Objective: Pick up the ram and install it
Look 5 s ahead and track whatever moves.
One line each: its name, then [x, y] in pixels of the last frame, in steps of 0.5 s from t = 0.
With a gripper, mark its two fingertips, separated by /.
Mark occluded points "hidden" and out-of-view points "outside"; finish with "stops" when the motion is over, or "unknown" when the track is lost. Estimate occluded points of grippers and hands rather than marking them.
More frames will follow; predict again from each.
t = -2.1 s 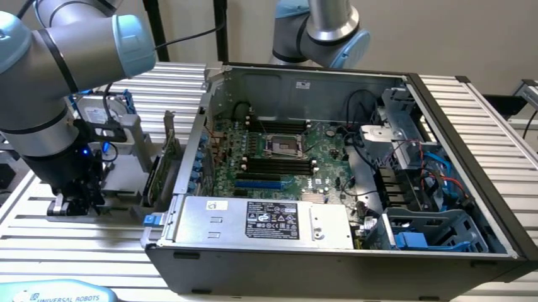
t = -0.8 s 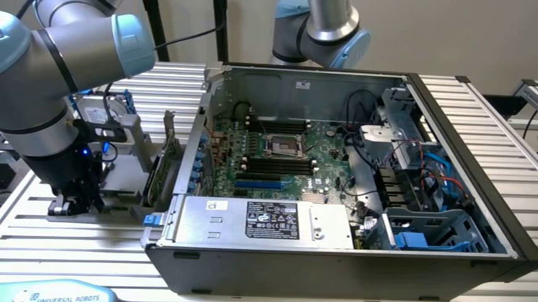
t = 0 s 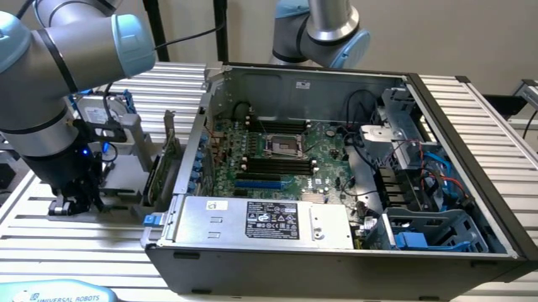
green RAM module: [93, 210] [93, 210] [93, 210] [93, 210] [93, 209] [92, 208] [90, 204] [87, 200] [82, 193] [78, 187] [74, 181]
gripper: [97, 209]/[96, 210] [97, 209]/[96, 211] [97, 210]/[96, 211] [97, 210]/[96, 212] [97, 210]/[96, 212] [96, 209]/[95, 210] [94, 206]/[93, 208] [91, 202]/[90, 204] [88, 197]/[87, 199] [83, 191]/[82, 193] [79, 182]/[78, 184]

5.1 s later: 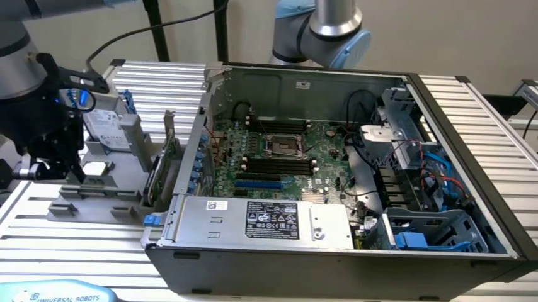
green RAM module: [73, 180] [74, 171] [78, 162] [82, 154] [91, 144] [103, 137] [119, 134] [135, 131] [152, 130] [170, 129] [187, 128]
gripper: [79, 181]/[78, 183] [79, 172]/[78, 174] [83, 163]/[82, 165] [89, 154]/[88, 156] [97, 145]/[96, 147] [110, 137]/[109, 139] [126, 133]/[125, 135] [142, 131]/[141, 133] [159, 129]/[159, 131] [176, 129]/[176, 131] [194, 128]/[193, 130]

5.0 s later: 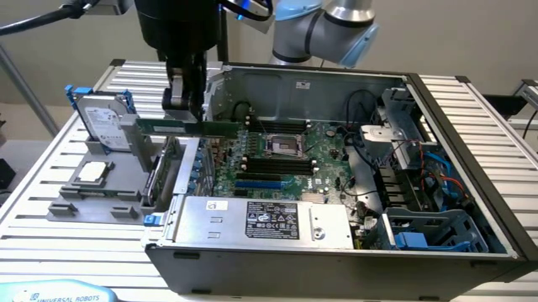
green RAM module: [187, 128] [203, 126] [218, 123] [230, 120] [241, 116] [250, 112] [259, 109] [268, 109] [275, 109] [277, 110] [280, 111]
gripper: [194, 128]/[193, 130] [211, 127]/[211, 129] [226, 125]/[225, 126] [236, 121]/[236, 122] [246, 117]/[246, 118] [255, 113]/[255, 115] [263, 110]/[263, 112] [270, 108]/[270, 110] [280, 109]/[280, 111] [286, 113]/[286, 114] [287, 113]/[287, 114]

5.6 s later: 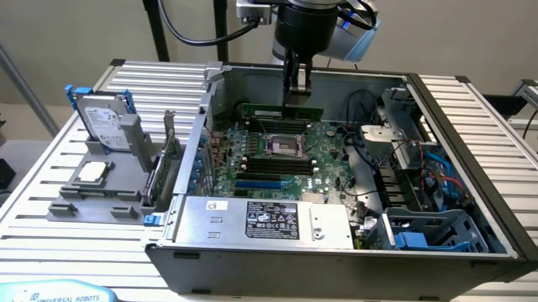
green RAM module: [282, 112] [282, 113] [282, 114] [282, 116] [281, 119] [280, 121] [280, 124] [281, 128] [282, 132] [282, 136] [282, 140]
gripper: [287, 113]/[287, 115] [287, 113]/[287, 115] [287, 115]/[287, 116] [286, 118]/[286, 119] [285, 120]/[285, 122] [285, 122]/[285, 123] [284, 125]/[284, 126] [285, 128]/[285, 130] [287, 132]/[287, 133] [286, 136]/[286, 137] [286, 140]/[286, 142]

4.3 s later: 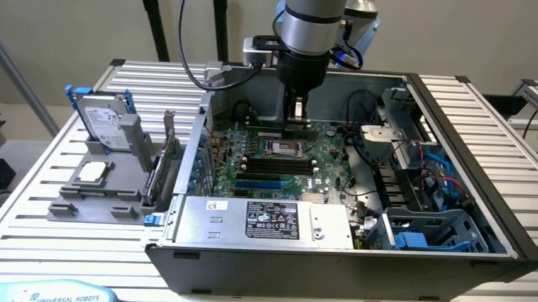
green RAM module: [282, 134] [282, 138] [282, 143] [282, 146] [281, 150] [281, 154] [281, 158] stops
gripper: [286, 134]/[287, 136] [286, 139]/[286, 140] [286, 143]/[286, 145] [285, 148]/[285, 149] [285, 151]/[285, 152] [284, 154]/[284, 156] [284, 157]/[284, 159] stops

